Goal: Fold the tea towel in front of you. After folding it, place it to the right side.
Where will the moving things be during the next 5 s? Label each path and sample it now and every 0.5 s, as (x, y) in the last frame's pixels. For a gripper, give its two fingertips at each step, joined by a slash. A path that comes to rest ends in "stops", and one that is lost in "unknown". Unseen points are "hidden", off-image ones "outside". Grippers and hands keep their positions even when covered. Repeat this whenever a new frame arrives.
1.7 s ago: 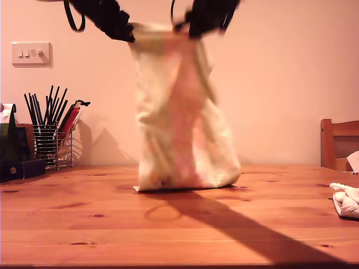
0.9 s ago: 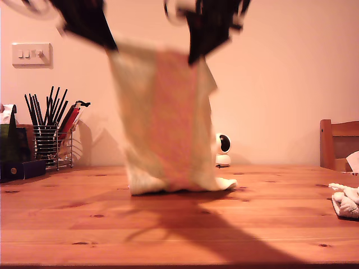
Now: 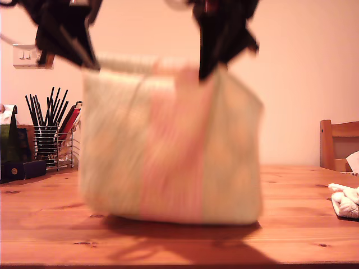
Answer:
cream and pink striped tea towel: (170, 146) (174, 156) (170, 161) (171, 164) (171, 173) (173, 181) (176, 194) (176, 201) stops
robot's left gripper: (92, 77)/(93, 77) (85, 96)/(85, 96) (88, 101)/(88, 101) (109, 105)/(109, 105) (114, 141)/(114, 141) (115, 147)/(115, 147) (109, 145)/(116, 145) (122, 159)/(125, 158) (111, 209)/(113, 209) (109, 217)/(109, 217) (107, 221)/(108, 221)
robot's right gripper: (208, 90)/(209, 90) (214, 117)/(215, 118) (199, 114)/(200, 115) (200, 105)/(201, 105) (195, 145)/(195, 145) (193, 140)/(194, 140) (195, 154)/(205, 151) (216, 178)/(221, 177) (219, 193)/(220, 193) (224, 215)/(224, 215) (220, 215)/(220, 215)

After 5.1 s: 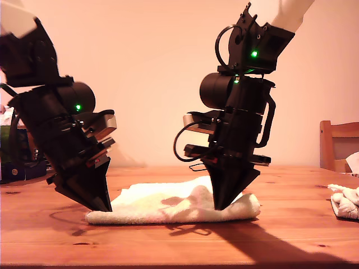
cream and pink striped tea towel: (176, 203) (175, 212) (168, 214) (167, 214) (167, 214) (167, 214) (167, 214) (167, 215) (161, 220) (156, 225) (146, 224)
robot's left gripper: (105, 220)/(105, 220) (91, 227)/(92, 227) (85, 230)/(85, 230) (84, 164)/(84, 164) (99, 177)/(98, 179) (104, 211)/(99, 224) (108, 230)/(104, 244) (105, 236)/(104, 240) (101, 240)/(101, 241) (65, 258)/(65, 258) (47, 232)/(46, 232)
robot's right gripper: (218, 215)/(218, 215) (231, 226)/(231, 226) (206, 218)/(207, 218) (204, 141)/(205, 141) (201, 168)/(200, 165) (208, 229)/(204, 215) (220, 233)/(218, 220) (225, 240)/(223, 233) (223, 240)/(222, 239) (228, 253)/(228, 252) (233, 220)/(233, 219)

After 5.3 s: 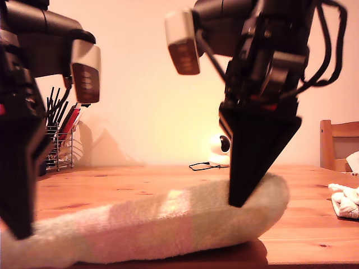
cream and pink striped tea towel: (149, 227) (146, 224) (146, 210) (145, 205) (141, 214) (137, 212) (138, 214) (140, 215) (140, 215) (134, 218) (128, 221)
robot's left gripper: (23, 237)/(23, 237) (53, 194)/(52, 194) (79, 174)/(79, 175) (93, 175)/(93, 175) (87, 193)/(87, 194) (83, 195)/(83, 195) (75, 195)/(76, 197) (89, 191)/(89, 191) (99, 196)/(99, 196) (98, 219)/(98, 219) (104, 229)/(104, 229)
robot's right gripper: (240, 207)/(240, 206) (244, 205)/(244, 205) (224, 182)/(224, 181) (214, 173)/(214, 173) (197, 192)/(198, 191) (182, 187)/(184, 185) (172, 169)/(179, 165) (172, 161)/(175, 160) (180, 178)/(180, 178) (187, 220)/(188, 220) (177, 205)/(177, 205)

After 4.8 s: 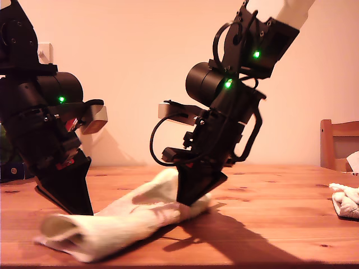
cream and pink striped tea towel: (126, 220) (131, 221) (135, 222) (135, 222) (135, 222) (141, 223) (150, 225) (160, 226) (162, 227) (160, 227) (160, 230)
robot's left gripper: (92, 226)/(92, 226) (133, 230)/(133, 230) (127, 220)/(127, 220) (120, 211)/(120, 211) (99, 214)/(99, 214) (79, 231)/(79, 231) (89, 242)/(89, 242) (118, 248)/(118, 248) (122, 245)/(123, 244) (126, 241)/(126, 241) (135, 222)/(135, 222)
robot's right gripper: (180, 212)/(180, 212) (175, 197)/(175, 197) (184, 197)/(184, 197) (183, 136)/(183, 136) (190, 155)/(190, 155) (198, 173)/(199, 173) (219, 207)/(220, 207) (201, 221)/(222, 231) (200, 230)/(236, 247) (200, 242)/(220, 253) (204, 254)/(207, 256)

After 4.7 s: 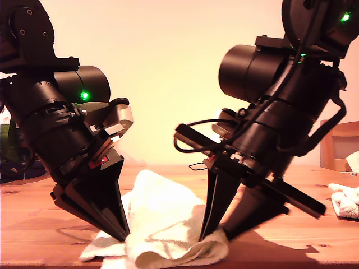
cream and pink striped tea towel: (159, 228) (161, 231) (163, 233) (174, 228) (185, 220) (197, 215) (203, 214) (202, 211) (207, 212) (215, 213) (221, 220)
robot's left gripper: (128, 240)/(128, 240) (144, 189)/(144, 189) (155, 183)/(155, 183) (149, 221)/(149, 220) (185, 242)/(186, 242) (201, 239)/(201, 239) (217, 229)/(217, 229) (178, 191)/(178, 190) (162, 229)/(162, 229) (187, 235)/(188, 235) (186, 234)/(186, 234)
robot's right gripper: (200, 247)/(205, 250) (205, 256)/(208, 257) (221, 267)/outside (217, 197)/(220, 199) (202, 164)/(204, 166) (210, 152)/(212, 154) (209, 150)/(211, 151) (206, 146)/(209, 148) (207, 146)/(209, 148) (202, 140)/(204, 142) (197, 179)/(199, 181)

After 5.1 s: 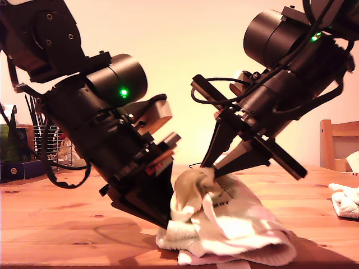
cream and pink striped tea towel: (222, 224) (218, 226) (203, 221) (191, 219) (189, 220) (189, 221) (187, 222) (184, 218) (185, 204) (186, 191) (228, 176)
robot's left gripper: (186, 233)/(186, 233) (166, 189)/(166, 189) (161, 159)/(161, 159) (161, 158)/(162, 157) (171, 189)/(172, 189) (163, 221)/(163, 221) (162, 228)/(162, 228) (162, 227)/(163, 227) (148, 224)/(148, 224) (133, 179)/(133, 179) (132, 176)/(132, 175)
robot's right gripper: (196, 180)/(198, 181) (188, 201)/(190, 202) (166, 179)/(176, 189) (152, 137)/(165, 154) (194, 164)/(211, 179) (213, 188)/(229, 196) (211, 219)/(227, 227) (193, 221)/(202, 229) (184, 201)/(188, 203) (199, 171)/(202, 173) (234, 159)/(237, 161)

